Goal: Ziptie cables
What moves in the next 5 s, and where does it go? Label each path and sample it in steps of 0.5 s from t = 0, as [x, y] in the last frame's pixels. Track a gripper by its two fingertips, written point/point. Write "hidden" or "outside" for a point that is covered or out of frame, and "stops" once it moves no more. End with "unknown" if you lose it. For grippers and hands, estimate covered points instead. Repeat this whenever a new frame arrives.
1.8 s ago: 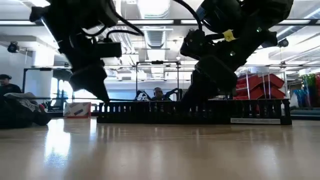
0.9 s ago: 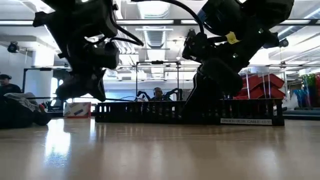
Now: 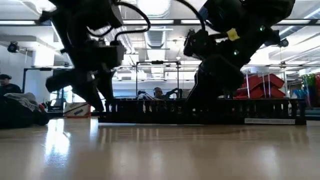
black slotted cable tray: [202, 111] [192, 113] [189, 113] [189, 113] [190, 113] [190, 113] [188, 113] stops
multicolored cable bundle: [169, 109] [166, 107] [166, 106] [166, 106] [165, 102] [163, 95] [162, 89] [159, 85] [154, 86] stops
left gripper: [102, 112]/[112, 105] [110, 96]/[118, 90] [112, 90]/[116, 87] [106, 81]/[110, 79] [109, 101]/[114, 98] [115, 129]/[120, 124] [106, 125]/[112, 120] [100, 127]/[107, 122] [112, 127]/[118, 122] [124, 117]/[132, 109] [135, 124]/[138, 116]
right gripper: [186, 113]/[184, 111] [186, 93]/[184, 91] [167, 91]/[161, 85] [156, 105]/[145, 100] [150, 103]/[142, 99] [143, 90]/[141, 87] [144, 80]/[141, 77] [143, 74]/[141, 69] [141, 77]/[139, 71] [140, 78]/[138, 72] [137, 74]/[135, 69]

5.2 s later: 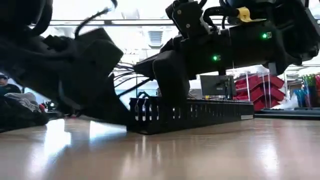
black slotted cable tray: [188, 114] [192, 113] [194, 113] [197, 113] [203, 112] [202, 112] [202, 112] [202, 112] [193, 113] [199, 112] [201, 112]
multicolored cable bundle: [154, 85] [156, 90] [156, 97] [157, 100] [160, 102] [159, 103] [159, 106] [159, 108] [155, 112] [160, 116] [158, 116]
left gripper: [140, 130]/[139, 123] [134, 129]/[135, 122] [129, 129]/[131, 122] [127, 129]/[128, 122] [125, 128]/[126, 120] [125, 128]/[126, 120] [125, 128]/[126, 120] [125, 128]/[126, 120] [122, 129]/[124, 121] [95, 119]/[101, 114] [66, 37]/[69, 33]
right gripper: [135, 71]/[134, 67] [135, 81]/[133, 76] [130, 92]/[128, 86] [122, 97]/[120, 92] [120, 97]/[117, 92] [125, 97]/[122, 92] [125, 104]/[122, 100] [125, 112]/[122, 107] [126, 123]/[123, 118] [135, 136]/[130, 132] [131, 134]/[126, 129]

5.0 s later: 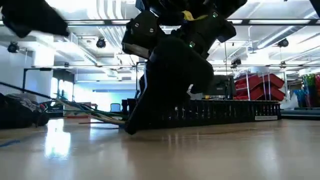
black slotted cable tray: [201, 112] [201, 112] [201, 112] [197, 112] [185, 111] [174, 111] [167, 113] [172, 114] [170, 114] [167, 114] [167, 114]
multicolored cable bundle: [158, 116] [157, 116] [157, 116] [154, 116] [147, 116] [140, 115] [135, 116] [138, 117] [137, 118] stops
left gripper: [66, 37]/[69, 33] [91, 57]/[94, 53] [116, 78]/[120, 74] [125, 95]/[129, 90] [110, 104]/[115, 100] [95, 114]/[100, 109] [84, 104]/[89, 100] [110, 67]/[112, 65] [167, 72]/[169, 66] [218, 107]/[220, 104] [199, 118]/[202, 116]
right gripper: [131, 134]/[126, 129] [160, 105]/[156, 101] [189, 75]/[186, 72] [214, 62]/[210, 60] [232, 74]/[226, 71] [250, 86]/[242, 83] [266, 96]/[256, 92] [277, 91]/[265, 88] [284, 103]/[269, 96] [287, 116]/[269, 102] [286, 103]/[265, 98]

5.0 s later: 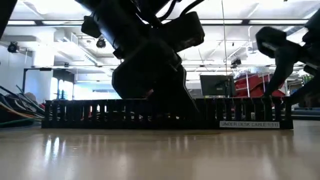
black slotted cable tray: [167, 114] [165, 114] [163, 114] [157, 114] [153, 114] [153, 114] [152, 114] [152, 113] [157, 112] [163, 111] [163, 113]
multicolored cable bundle: [134, 117] [133, 117] [131, 117] [128, 117] [126, 117] [130, 117] [135, 116] [143, 116] [147, 115] [152, 114] [153, 116]
left gripper: [199, 118]/[202, 116] [221, 90]/[224, 86] [205, 100]/[207, 98] [195, 112]/[199, 110] [193, 113]/[197, 111] [186, 116]/[190, 114] [186, 116]/[190, 114] [188, 115]/[192, 113] [197, 111]/[201, 109] [205, 102]/[209, 99] [199, 67]/[204, 62]
right gripper: [286, 103]/[265, 98] [289, 123]/[271, 100] [280, 113]/[257, 98] [275, 116]/[250, 100] [264, 107]/[251, 102] [269, 110]/[263, 104] [279, 118]/[274, 113] [290, 111]/[275, 104] [279, 84]/[258, 76] [253, 93]/[248, 90] [240, 108]/[233, 105]

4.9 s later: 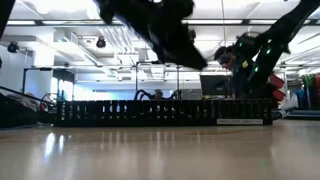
long black tray cover: [274, 116] [274, 116] [274, 116] [267, 117] [259, 118] [250, 118] [243, 118] [237, 118] [234, 117] [233, 112] [233, 99]
left gripper: [202, 70]/[207, 65] [187, 53]/[190, 48] [178, 37]/[181, 31] [172, 43]/[175, 38] [172, 43]/[175, 37] [178, 37]/[181, 29] [182, 34]/[185, 27] [186, 32]/[189, 24] [181, 31]/[185, 22] [175, 38]/[178, 29] [168, 56]/[171, 48]
right gripper: [242, 107]/[236, 105] [230, 112]/[219, 109] [225, 114]/[214, 111] [216, 116]/[208, 112] [203, 116]/[198, 113] [191, 116]/[187, 113] [187, 116]/[183, 113] [183, 116]/[180, 113] [180, 116]/[177, 113] [178, 111]/[175, 108] [176, 99]/[174, 96]

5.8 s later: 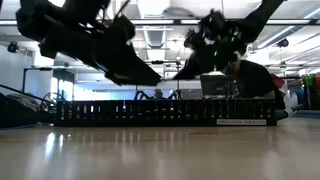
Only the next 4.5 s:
black slotted cable tray: [165, 113] [165, 113] [155, 113] [110, 114] [106, 114] [104, 114] [103, 114] [103, 114] [106, 114] [109, 114]
multicolored cable bundle: [154, 116] [154, 116] [144, 116] [101, 116] [97, 116] [95, 116] [94, 116] [94, 116] [97, 116] [101, 116]
long black tray cover: [233, 78] [242, 57] [248, 56] [256, 55] [261, 57] [261, 74] [261, 83] [261, 88] [260, 89] [260, 85]
left gripper: [157, 85]/[161, 78] [184, 103]/[187, 99] [159, 116]/[163, 110] [118, 115]/[122, 109] [153, 100]/[157, 95] [172, 101]/[176, 97] [170, 95]/[174, 92] [167, 94]/[170, 90] [160, 104]/[164, 99] [151, 111]/[157, 107]
right gripper: [174, 80]/[173, 78] [189, 60]/[188, 57] [194, 63]/[194, 59] [198, 62]/[199, 57] [200, 68]/[200, 63] [201, 86]/[195, 79] [202, 92]/[193, 85] [201, 94]/[191, 87] [201, 93]/[190, 87] [201, 87]/[190, 83]

